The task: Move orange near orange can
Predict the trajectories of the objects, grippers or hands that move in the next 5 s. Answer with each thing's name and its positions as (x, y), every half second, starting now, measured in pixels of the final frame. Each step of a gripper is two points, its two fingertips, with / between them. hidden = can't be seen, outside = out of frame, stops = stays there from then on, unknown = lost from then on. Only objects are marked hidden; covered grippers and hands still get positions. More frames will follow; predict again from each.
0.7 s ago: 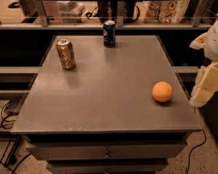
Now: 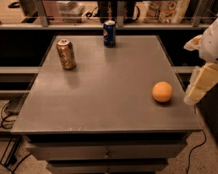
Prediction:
orange fruit: (162, 92) (162, 92) (162, 92) (162, 92) (162, 92) (159, 81) (150, 73) (137, 67) (125, 62) (101, 58) (88, 57)
robot gripper: (187, 101)/(185, 47) (178, 104)/(178, 55) (170, 107)/(170, 64) (164, 104)/(165, 72) (159, 100)/(159, 81) (155, 90)/(156, 71) (146, 82)/(147, 64) (134, 76)/(136, 58) (122, 70)/(125, 53) (97, 65)/(101, 50) (84, 64)/(88, 50)

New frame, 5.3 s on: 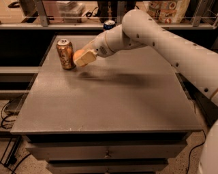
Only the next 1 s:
orange fruit: (81, 58) (78, 58) (79, 62)
robot gripper: (77, 64)/(82, 50) (73, 63)/(79, 49) (71, 66)/(81, 49)

